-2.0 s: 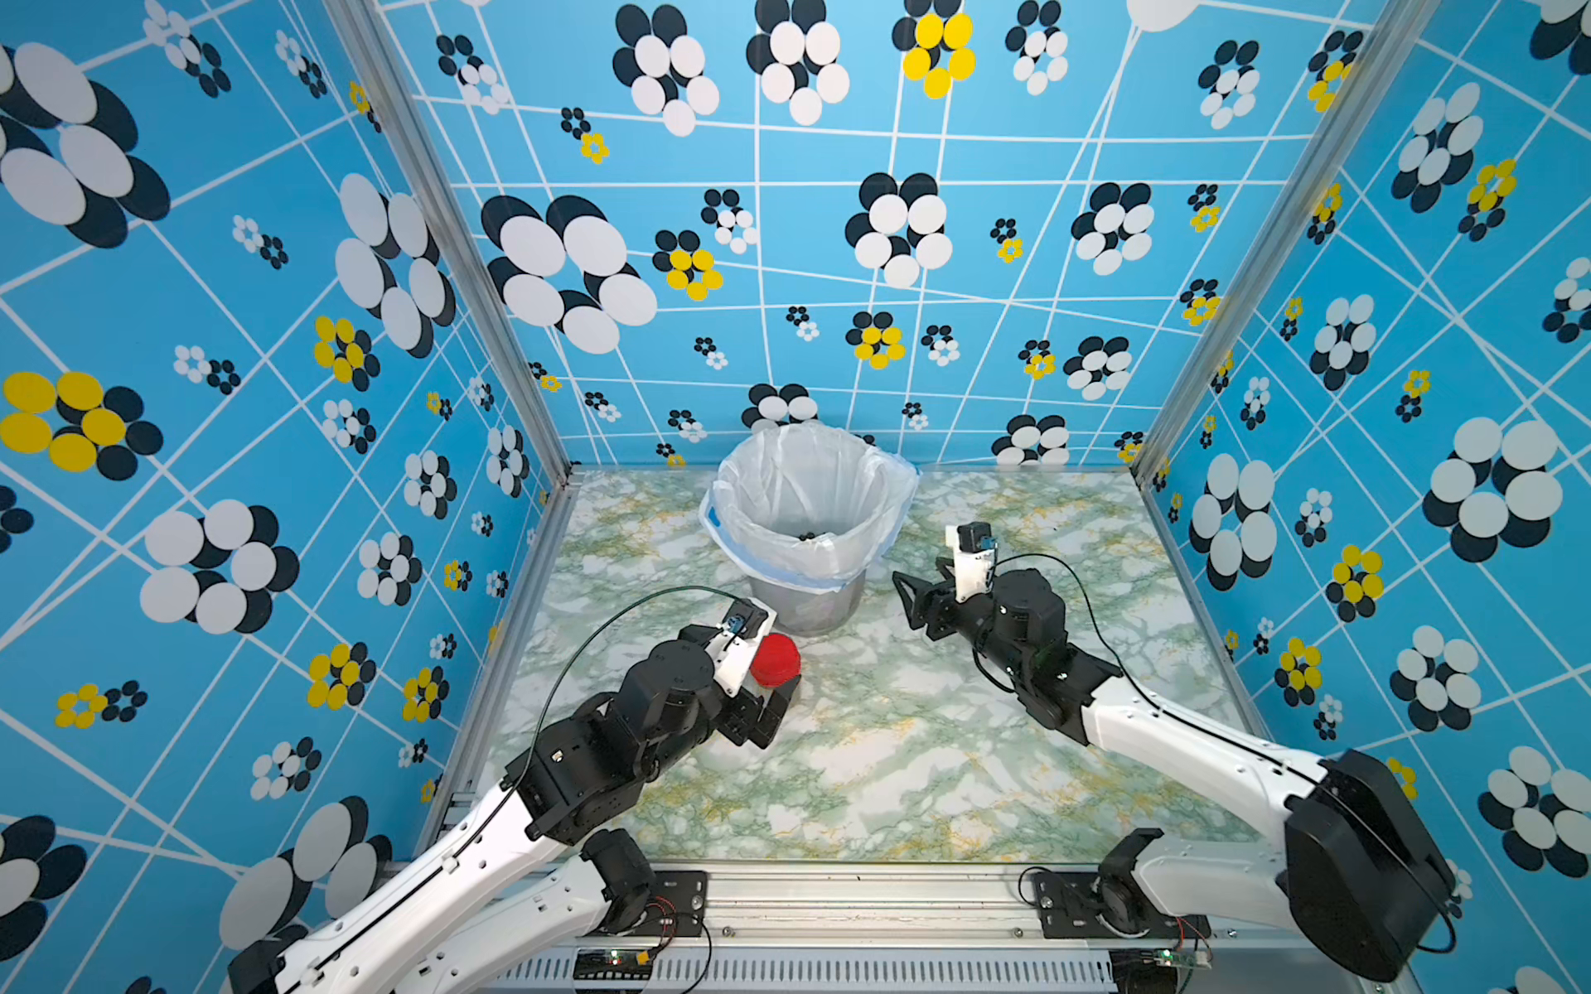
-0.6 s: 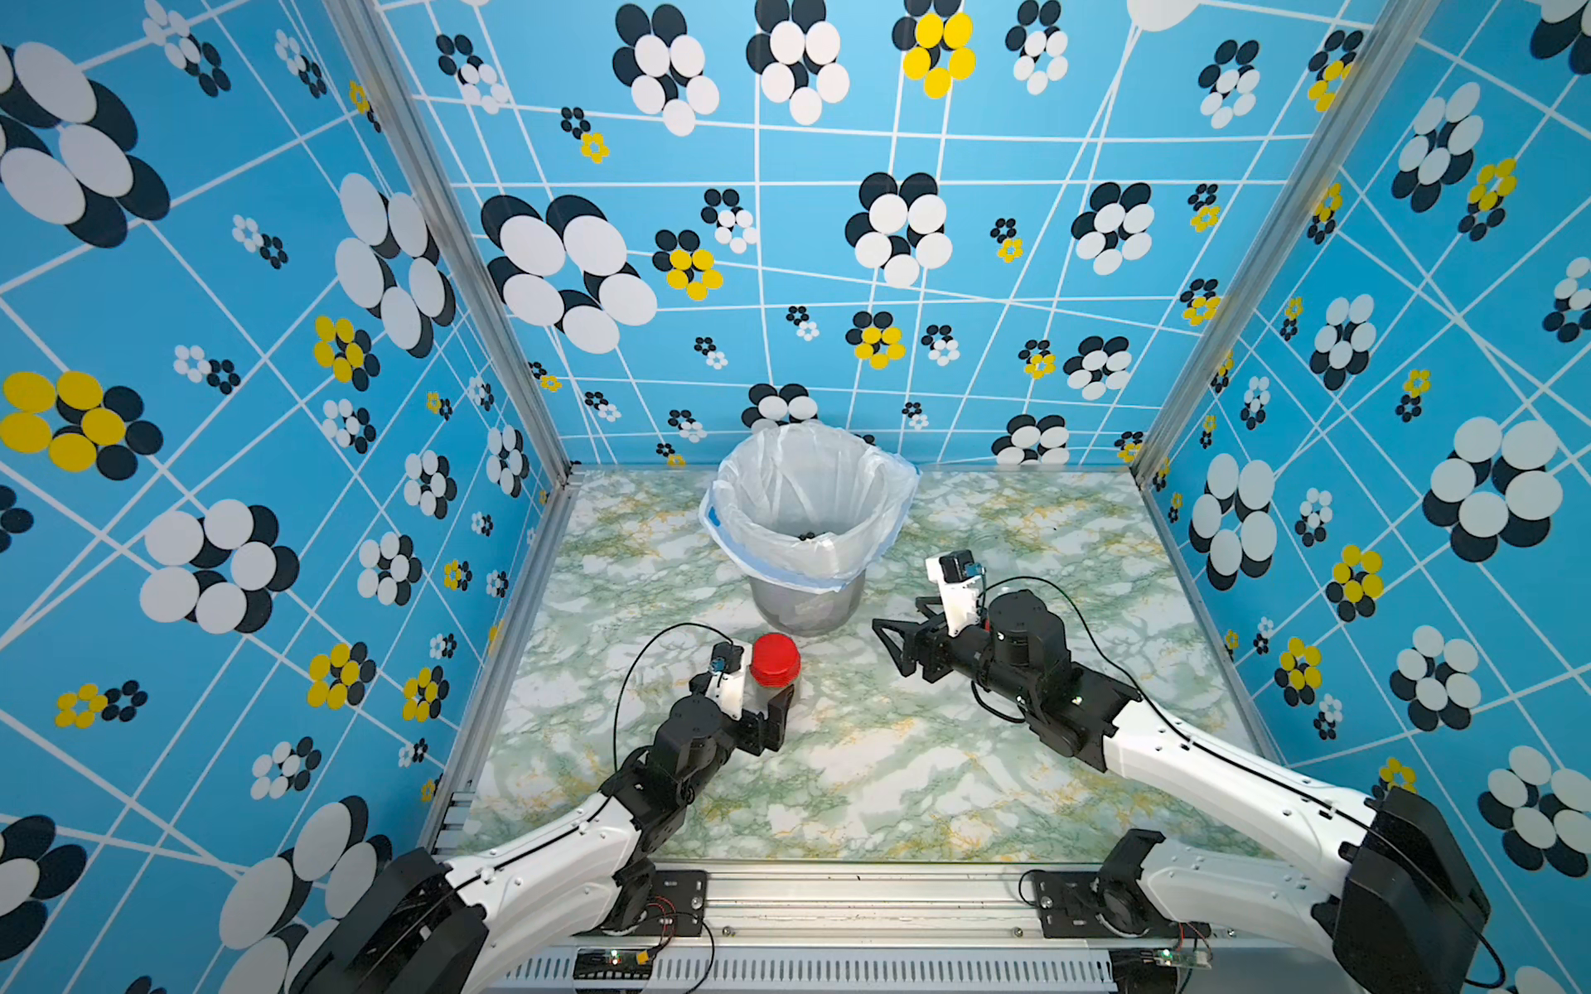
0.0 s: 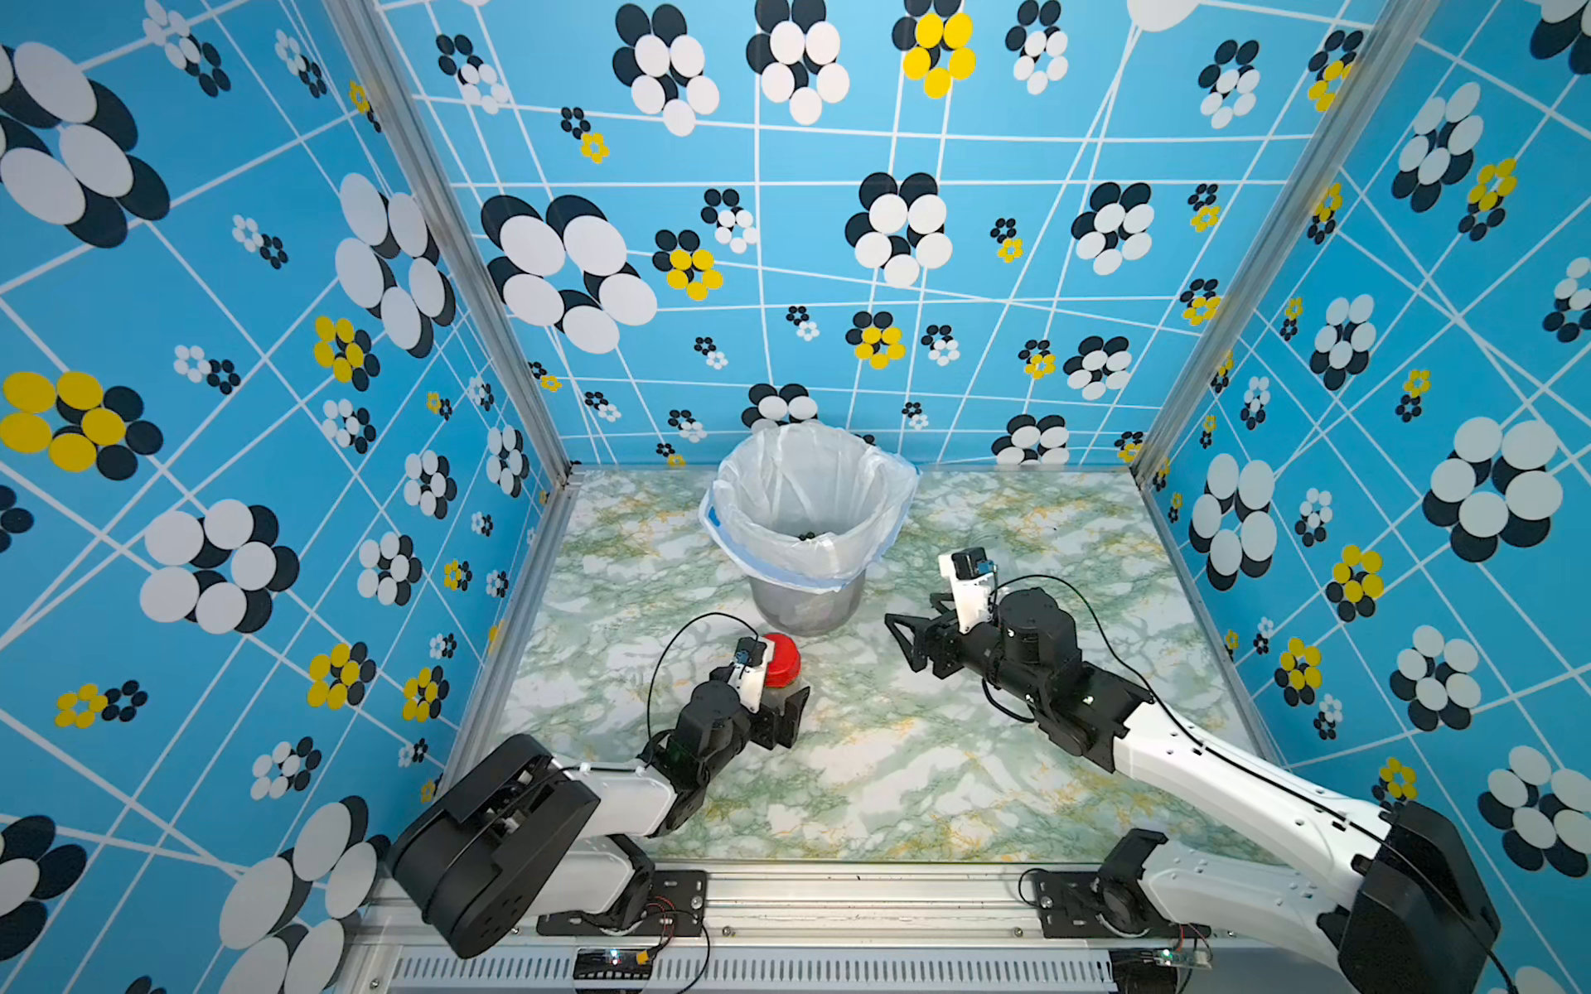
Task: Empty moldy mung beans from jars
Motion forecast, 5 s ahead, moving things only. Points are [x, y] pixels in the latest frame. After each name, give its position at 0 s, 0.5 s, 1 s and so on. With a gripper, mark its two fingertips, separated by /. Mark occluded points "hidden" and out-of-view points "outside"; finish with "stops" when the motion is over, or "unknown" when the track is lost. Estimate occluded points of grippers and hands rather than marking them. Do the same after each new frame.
clear jar of mung beans: [778, 688] [780, 686] [790, 684] [806, 682] [820, 671] [836, 665] [849, 659] [854, 653] [858, 647] [861, 635] [868, 622]
red jar lid: [778, 659] [780, 657] [791, 655] [809, 650] [825, 636] [841, 627] [854, 619] [861, 610] [866, 604] [869, 591] [876, 574]
robot's left gripper: [757, 669]/[807, 691] [771, 659]/[809, 679] [783, 661]/[813, 679] [810, 637]/[841, 667] [827, 646]/[853, 681] [851, 638]/[874, 676] [863, 641]/[883, 679] [869, 634]/[888, 671] [873, 624]/[895, 665] [868, 602]/[898, 651] [859, 590]/[895, 637]
robot's right gripper: [887, 618]/[930, 599] [892, 619]/[936, 601] [889, 625]/[930, 607] [873, 630]/[901, 598] [871, 639]/[884, 591] [844, 662]/[857, 611] [837, 659]/[850, 609] [835, 644]/[844, 607] [841, 637]/[853, 598] [843, 619]/[858, 584] [845, 599]/[866, 569]

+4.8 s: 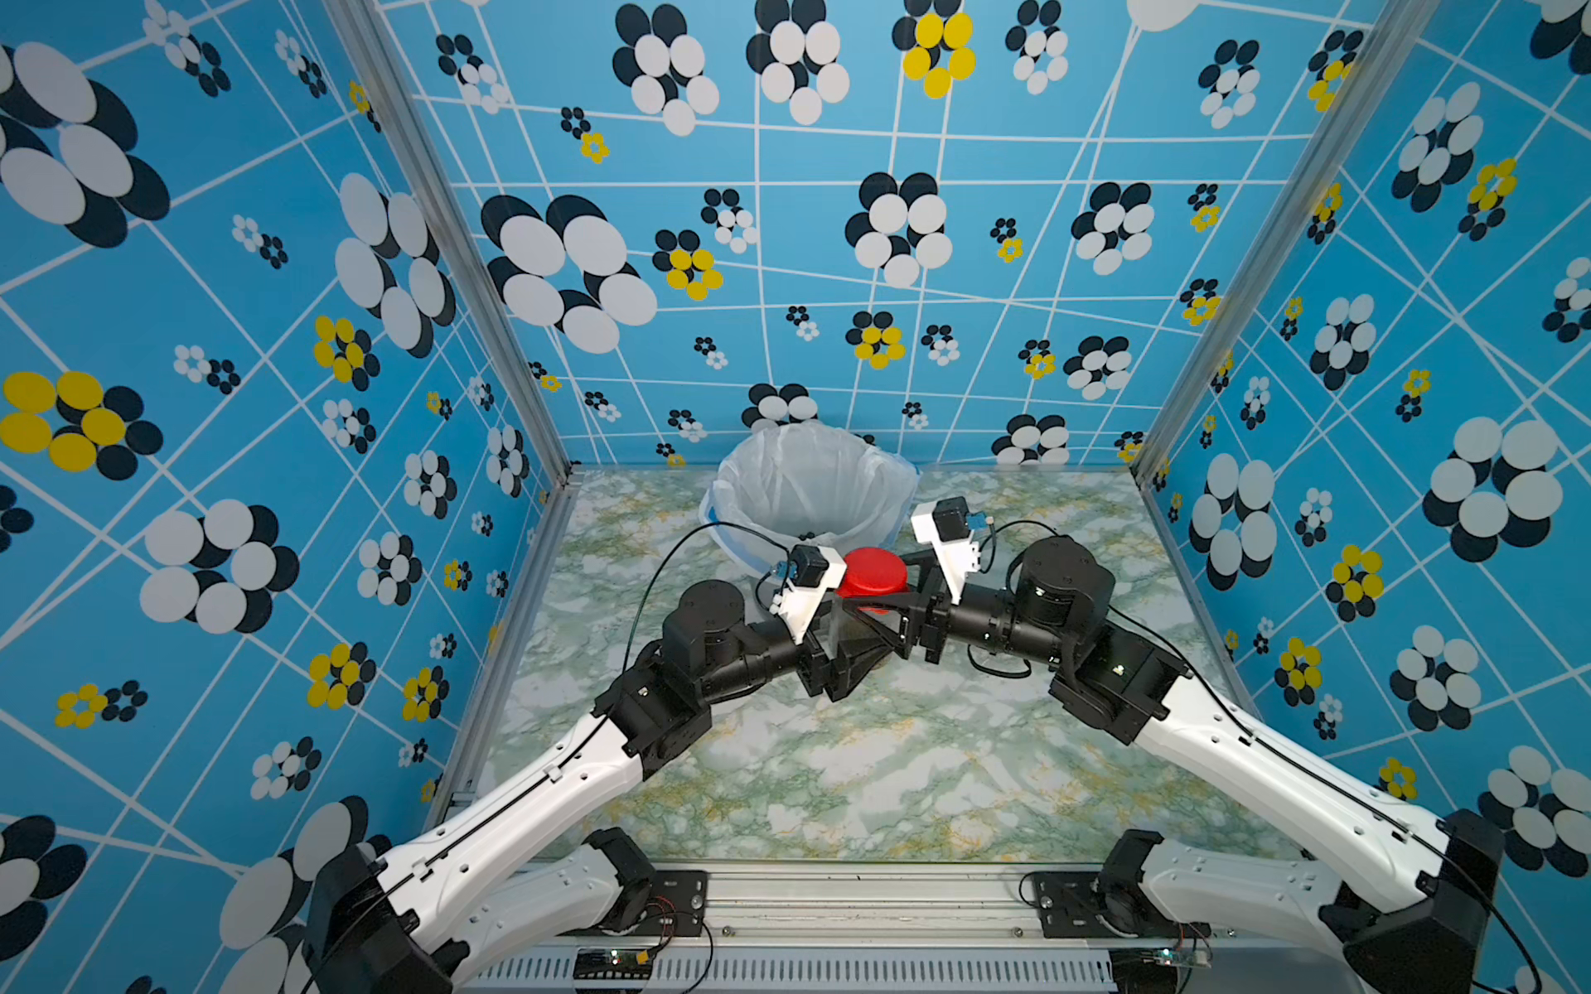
clear jar of mung beans: [865, 624] [872, 618] [875, 618] [875, 614] [878, 604] [882, 593] [883, 586] [883, 584] [883, 584] [881, 582] [867, 574]
red jar lid: [873, 577] [881, 571] [885, 571] [887, 566] [892, 556] [899, 546] [904, 539] [905, 537] [905, 537] [903, 535] [886, 525]
robot's left gripper: [859, 591]/[894, 638] [869, 586]/[904, 633] [868, 591]/[904, 640] [858, 590]/[900, 639] [859, 587]/[901, 635] [872, 580]/[913, 627] [885, 583]/[914, 619] [885, 580]/[917, 621] [882, 576]/[916, 621] [893, 582]/[916, 615] [879, 570]/[905, 601]
robot's right gripper: [844, 603]/[863, 571] [854, 593]/[876, 563] [857, 596]/[880, 566] [858, 590]/[882, 560] [863, 580]/[888, 552] [870, 566]/[895, 540] [873, 558]/[899, 535] [873, 557]/[899, 534] [873, 556]/[898, 535] [871, 555]/[896, 536] [875, 562]/[909, 535]

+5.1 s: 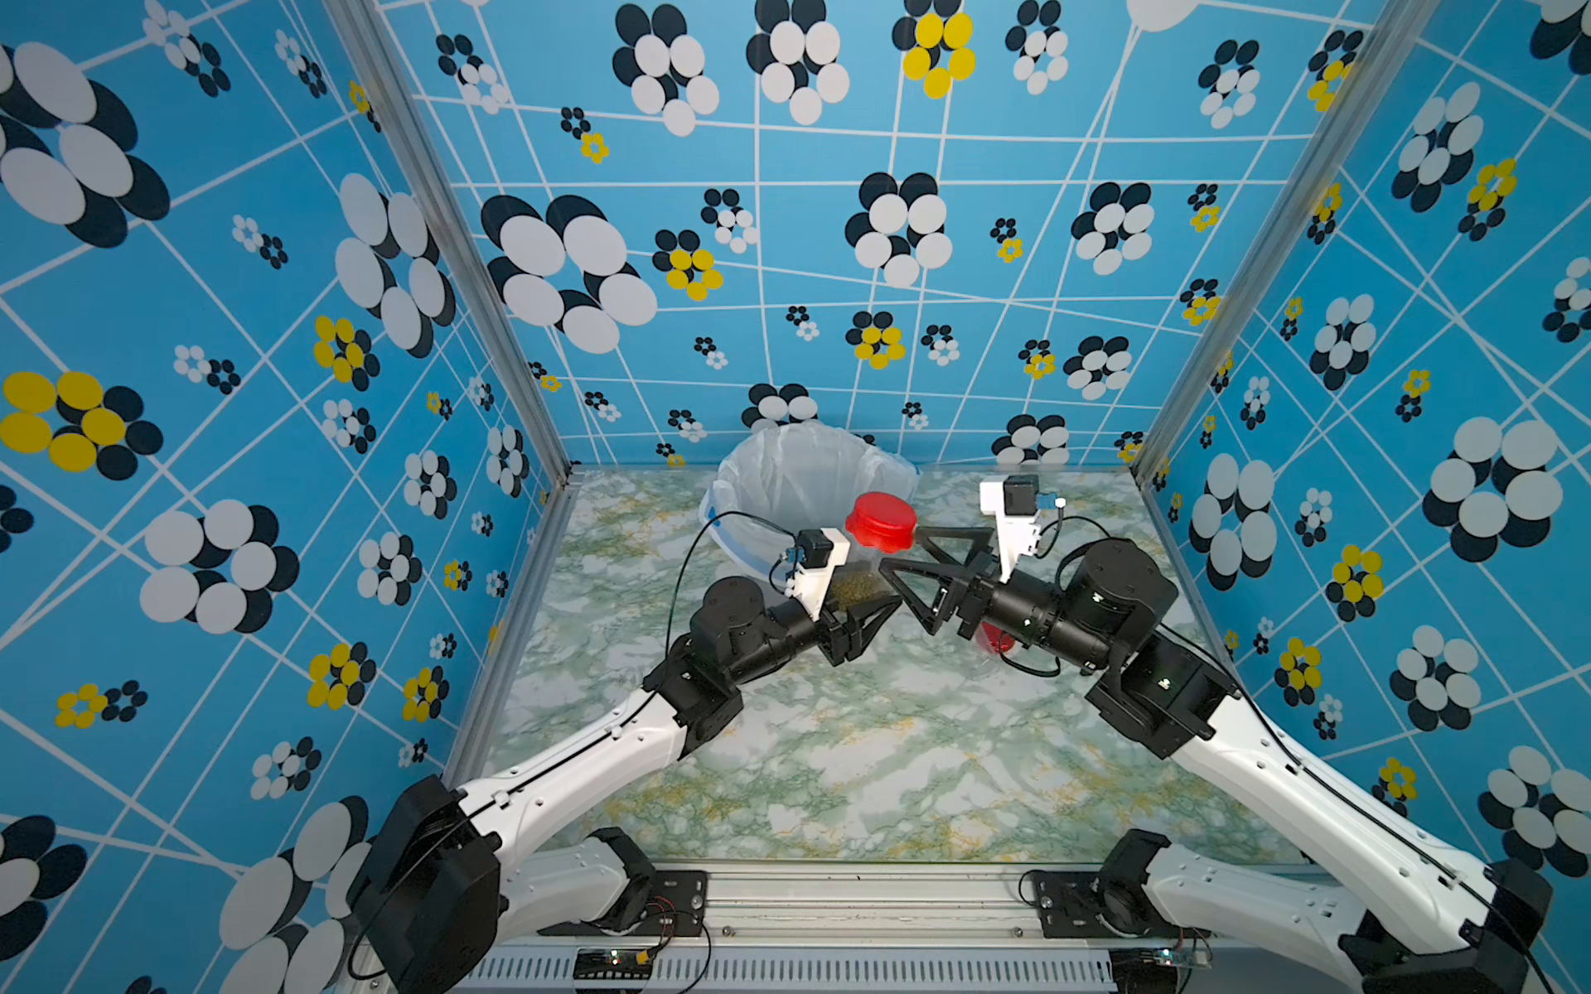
clear jar of mung beans: [863, 572] [860, 579] [873, 601] [873, 601] [853, 594] [848, 592] [844, 591] [836, 587] [823, 573] [816, 553] [815, 523]
red jar lid: [880, 522] [880, 529] [902, 559] [902, 559] [878, 549] [874, 549] [873, 549] [878, 548] [898, 562] [930, 601] [926, 639]
robot's left gripper: [872, 569]/[900, 598] [868, 581]/[896, 609] [886, 606]/[908, 640] [883, 604]/[904, 639] [863, 596]/[882, 631] [852, 601]/[881, 635] [837, 588]/[870, 619] [835, 591]/[864, 626] [817, 582]/[847, 615] [799, 574]/[832, 603] [797, 547]/[832, 573]
robot's right gripper: [882, 564]/[915, 534] [880, 556]/[906, 536] [870, 558]/[897, 540] [872, 559]/[894, 540] [866, 577]/[891, 537] [871, 545]/[899, 522] [847, 550]/[870, 538] [856, 557]/[877, 536] [875, 549]/[897, 523] [904, 600]/[934, 584] [903, 648]/[935, 638]

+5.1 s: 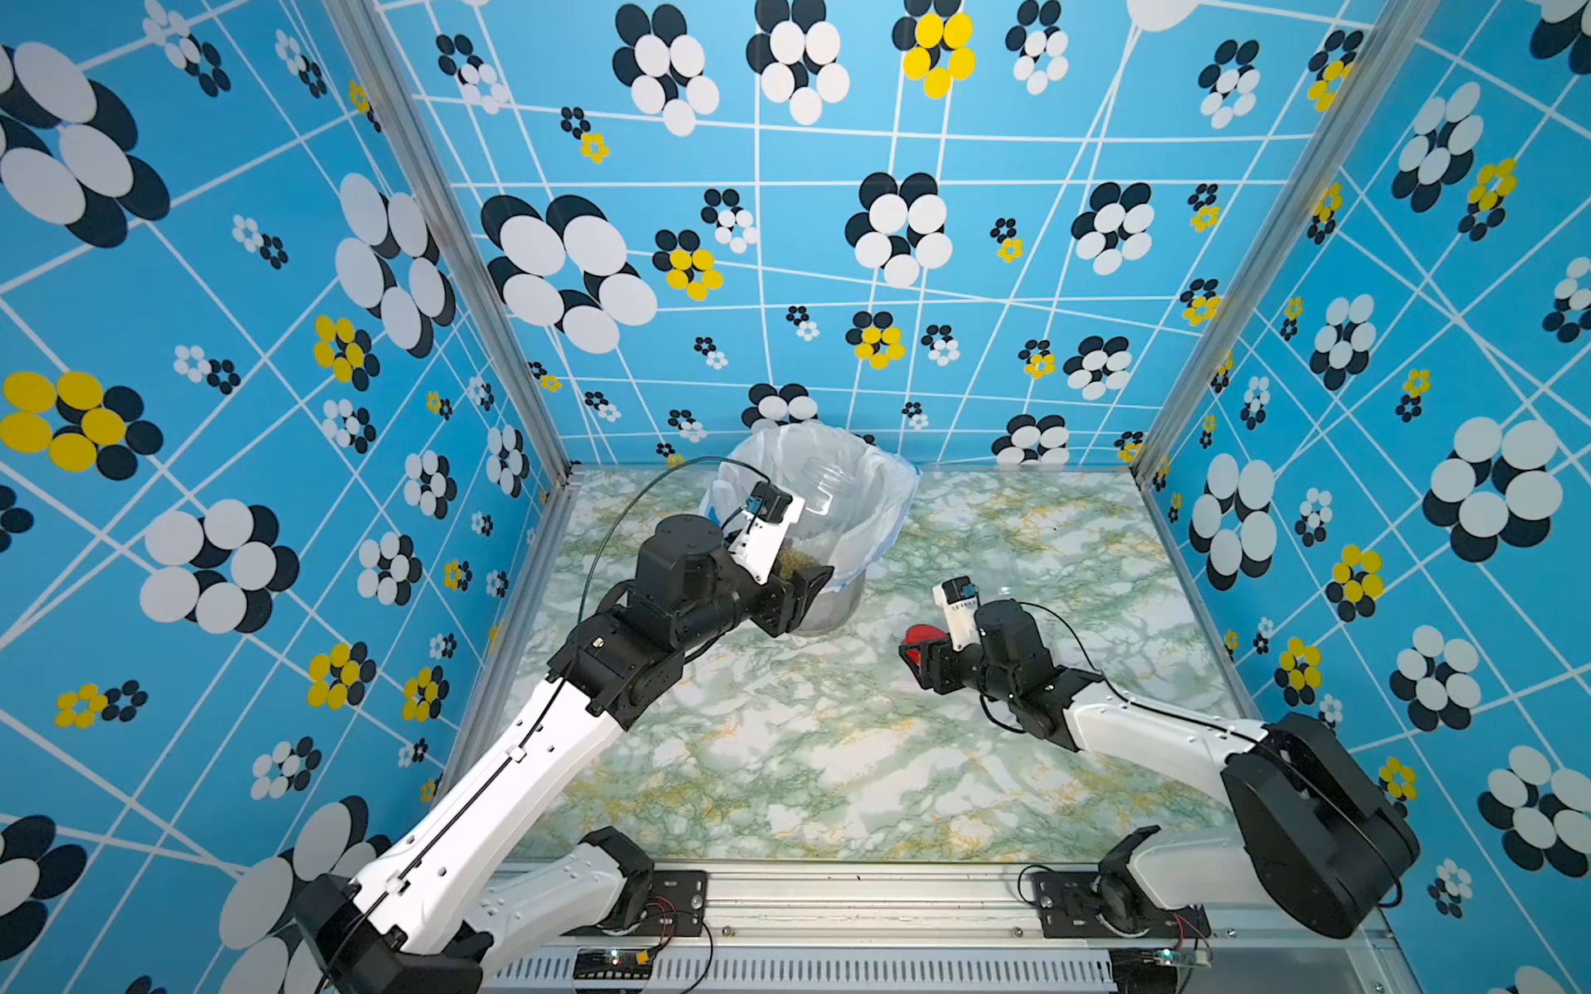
clear jar of mung beans: [815, 514] [809, 503] [804, 495] [785, 468] [784, 478] [799, 490] [808, 499] stops
red jar lid: [925, 649] [903, 661] [883, 671] stops
robot's left gripper: [794, 545]/[830, 570] [790, 545]/[827, 566] [777, 536]/[816, 555] [758, 507]/[796, 525] [726, 507]/[762, 535] [722, 502]/[746, 539] [730, 479]/[747, 520] [742, 466]/[751, 508] [740, 460]/[744, 501] stops
robot's right gripper: [901, 650]/[933, 641] [889, 650]/[931, 642] [908, 619]/[950, 610] [915, 621]/[957, 612] [920, 617]/[962, 607] [929, 622]/[971, 611] [932, 623]/[974, 612] [936, 622]/[978, 611] [936, 621]/[981, 609] stops

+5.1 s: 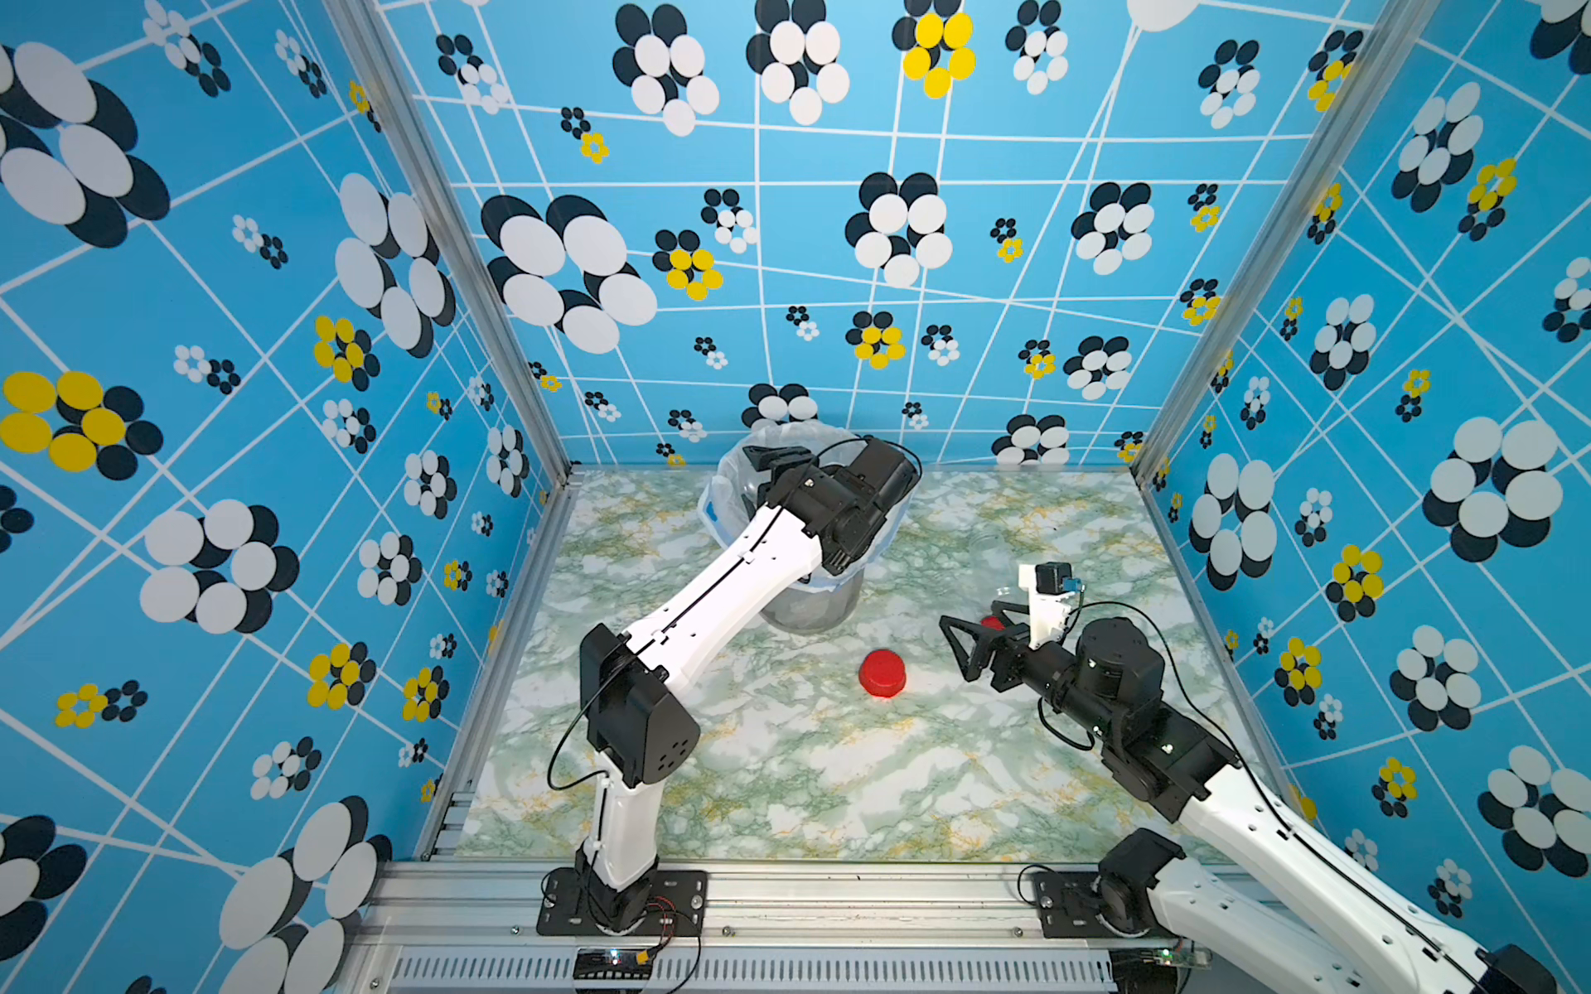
clear jar of mung beans: [803, 507] [803, 507] [813, 504] [811, 505] [805, 506] [806, 501] [814, 494] [830, 498] stops
robot's left gripper: [750, 451]/[748, 493] [753, 449]/[750, 491] [773, 448]/[766, 489] [772, 453]/[768, 494] [764, 469]/[767, 511] [741, 484]/[758, 524] [722, 494]/[744, 532] [753, 486]/[772, 526] [776, 493]/[800, 531] [774, 495]/[799, 532] [760, 493]/[789, 528]
robot's right gripper: [943, 620]/[992, 606] [943, 622]/[992, 609] [943, 621]/[992, 609] [943, 620]/[992, 608] [940, 621]/[989, 609] [930, 617]/[978, 607] [919, 601]/[965, 592] [911, 567]/[952, 558] [886, 517]/[911, 513] [860, 498]/[883, 496] [847, 474]/[869, 475]

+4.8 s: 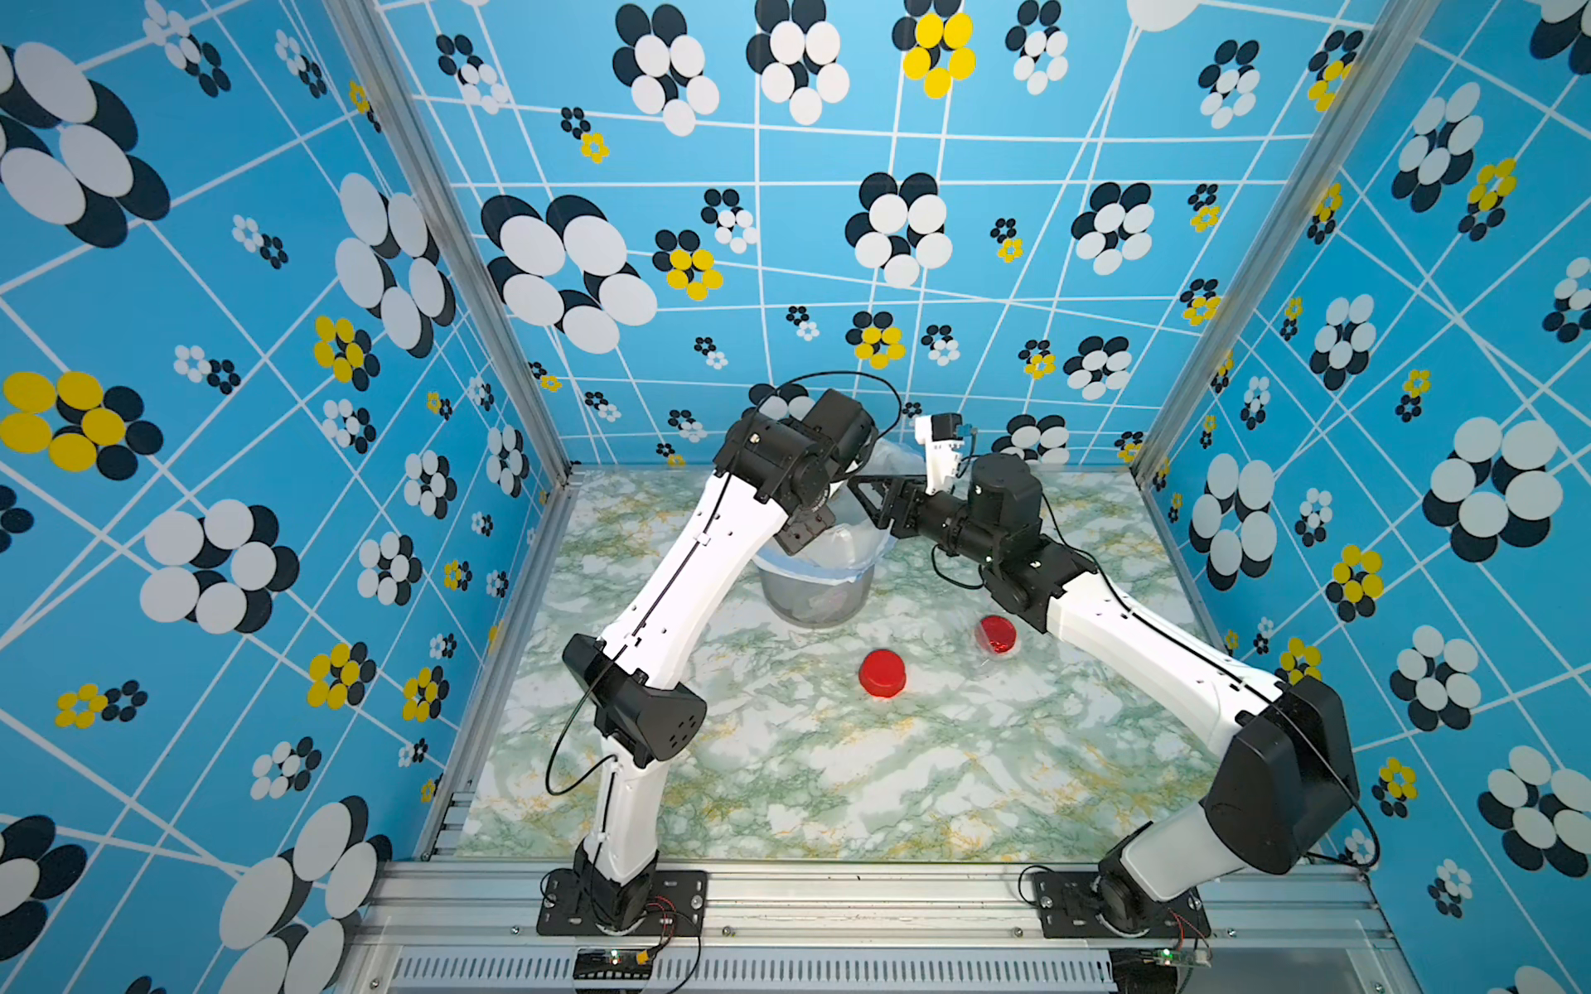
robot's left gripper: [766, 495]/[793, 531] [760, 499]/[788, 533] [768, 498]/[798, 534] [770, 496]/[801, 533] [766, 493]/[801, 531] [775, 490]/[806, 522] [759, 468]/[797, 493] [766, 498]/[803, 526] [775, 498]/[815, 532] [773, 493]/[813, 527] [769, 474]/[810, 507]
robot's right gripper: [850, 480]/[872, 480] [841, 463]/[863, 464] [842, 453]/[864, 455] [839, 449]/[862, 452] [839, 449]/[861, 451] [836, 458]/[859, 461] [838, 473]/[863, 476] [855, 476]/[888, 479] [855, 484]/[888, 487] [844, 477]/[877, 481] [837, 477]/[870, 482]

